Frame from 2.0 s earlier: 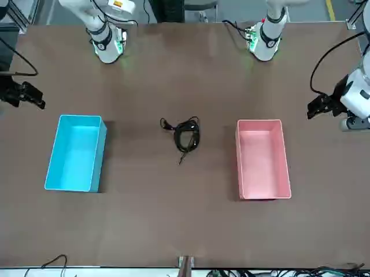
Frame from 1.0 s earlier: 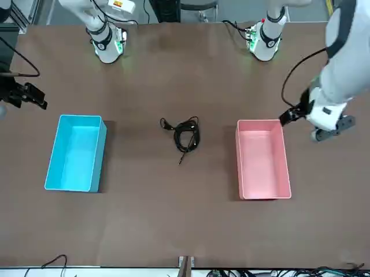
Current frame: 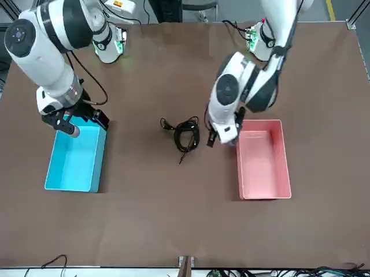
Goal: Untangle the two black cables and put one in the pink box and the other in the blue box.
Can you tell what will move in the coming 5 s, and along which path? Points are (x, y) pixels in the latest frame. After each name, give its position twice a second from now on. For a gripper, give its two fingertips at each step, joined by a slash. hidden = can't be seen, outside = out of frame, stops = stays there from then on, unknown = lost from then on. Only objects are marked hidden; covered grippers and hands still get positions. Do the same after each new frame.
large coiled black cable: (187, 137) (187, 137) (187, 137) (187, 137) (186, 137) (185, 138) (184, 135) (179, 125) (170, 117) (166, 115) (166, 116)
small folded black cable: (179, 124) (179, 124) (179, 124) (179, 124) (179, 125) (179, 126) (177, 123) (170, 114) (160, 106) (157, 105) (155, 105)
left gripper: (106, 130)/(109, 124) (117, 135)/(121, 129) (119, 137)/(123, 132) (122, 137)/(126, 131) (124, 136)/(127, 131) (124, 137)/(128, 131) (127, 136)/(131, 131) (134, 133)/(138, 129) (140, 127)/(145, 123) (145, 123)/(150, 119) (145, 119)/(150, 116)
right gripper: (212, 147)/(208, 145) (200, 156)/(195, 156) (197, 158)/(191, 158) (194, 159)/(188, 159) (191, 156)/(187, 156) (190, 158)/(187, 158) (192, 157)/(188, 157) (190, 149)/(186, 150) (183, 139)/(179, 140) (182, 136)/(178, 137) (182, 136)/(178, 137)

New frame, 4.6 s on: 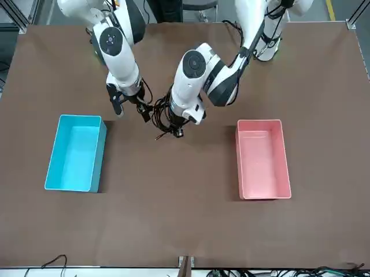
large coiled black cable: (166, 115) (166, 116) (165, 116) (166, 116) (171, 120) (192, 133) (237, 145) (262, 145) (266, 152) (265, 160) (263, 167)
small folded black cable: (156, 105) (155, 105) (155, 105) (150, 105) (125, 105) (82, 103) (59, 115) (62, 138) (71, 148) (78, 154) (86, 160)
left gripper: (146, 122)/(150, 119) (145, 118)/(150, 115) (145, 114)/(150, 112) (141, 114)/(145, 112) (116, 117)/(120, 114) (73, 119)/(77, 115) (56, 128)/(58, 124) (62, 149)/(64, 145) (71, 160)/(72, 155) (76, 163)/(76, 157) (81, 167)/(81, 159)
right gripper: (182, 136)/(178, 137) (182, 136)/(178, 137) (182, 136)/(178, 137) (183, 137)/(179, 138) (187, 141)/(183, 143) (205, 158)/(201, 158) (249, 176)/(245, 175) (274, 177)/(270, 176) (277, 181)/(272, 180) (288, 170)/(280, 167) (300, 159)/(289, 154)

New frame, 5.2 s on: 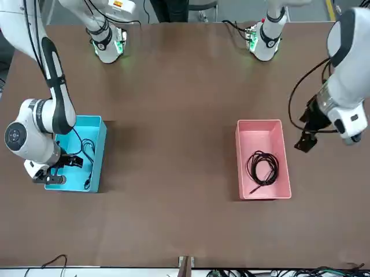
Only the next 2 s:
left gripper: (82, 167)/(83, 159) (61, 148)/(62, 141) (44, 130)/(46, 124) (37, 119)/(39, 113) (36, 117)/(38, 111)
right gripper: (306, 152)/(295, 147) (307, 135)/(301, 130) (308, 121)/(305, 115) (306, 116)/(304, 109) (302, 116)/(300, 109)

